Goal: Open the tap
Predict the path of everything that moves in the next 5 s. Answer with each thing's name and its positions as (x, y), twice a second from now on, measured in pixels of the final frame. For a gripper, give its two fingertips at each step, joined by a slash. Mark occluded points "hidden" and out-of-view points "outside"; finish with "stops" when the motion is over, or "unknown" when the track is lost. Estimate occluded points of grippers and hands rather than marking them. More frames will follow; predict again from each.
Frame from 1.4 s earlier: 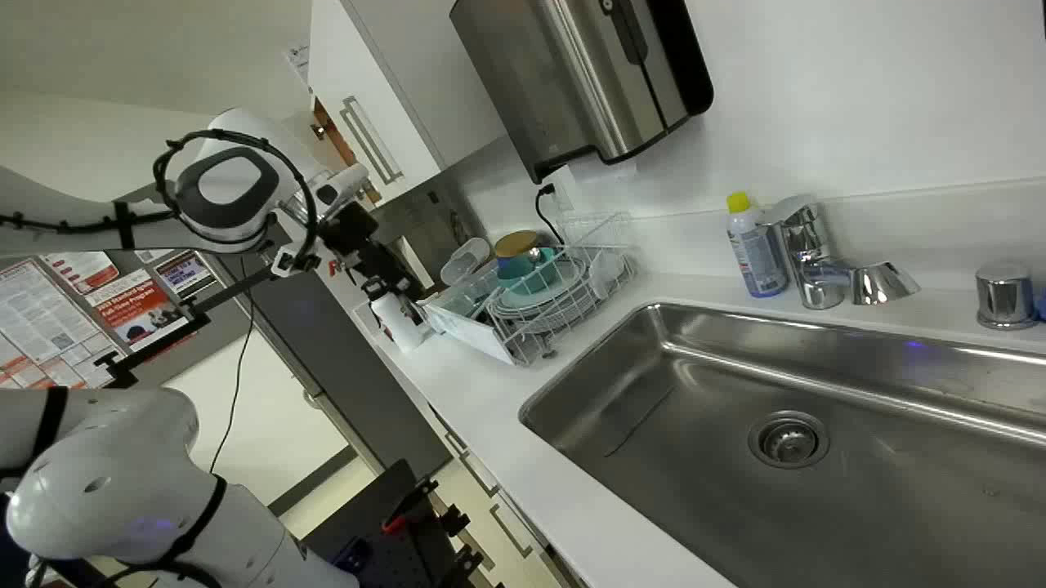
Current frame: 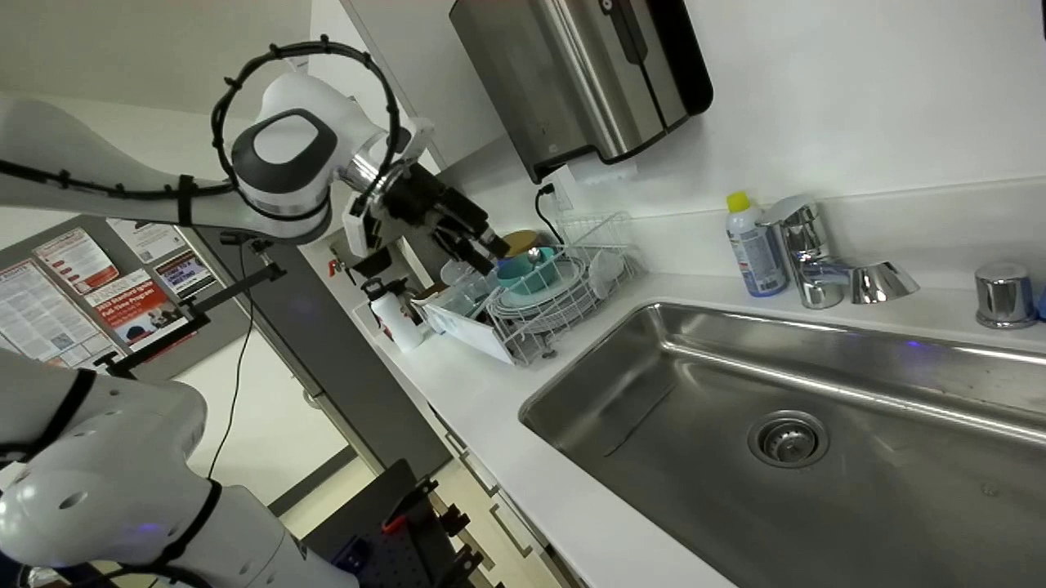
gripper: (506, 252)/(490, 269) (558, 239)/(534, 266) (580, 212)/(555, 255) (636, 197)/(612, 260) (660, 183)/(640, 250) (668, 177)/(657, 246) (702, 207)/(698, 271) (715, 212)/(712, 274) (705, 194)/(708, 251) (737, 198)/(741, 256) (763, 194)/(767, 254)

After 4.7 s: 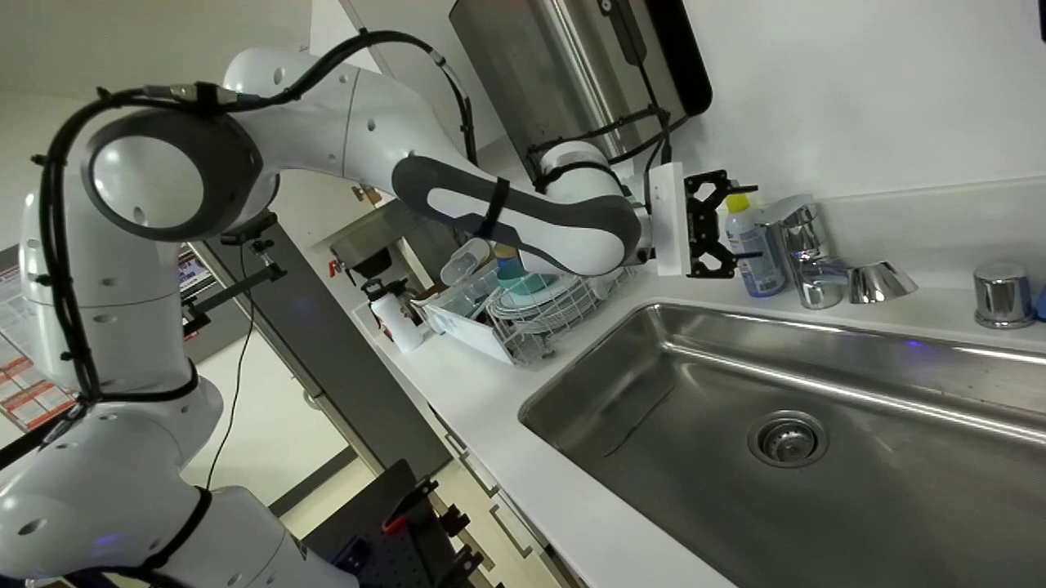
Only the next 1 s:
gripper: (750, 194)/(754, 253) (768, 198)/(770, 250) (780, 202)/(780, 222)

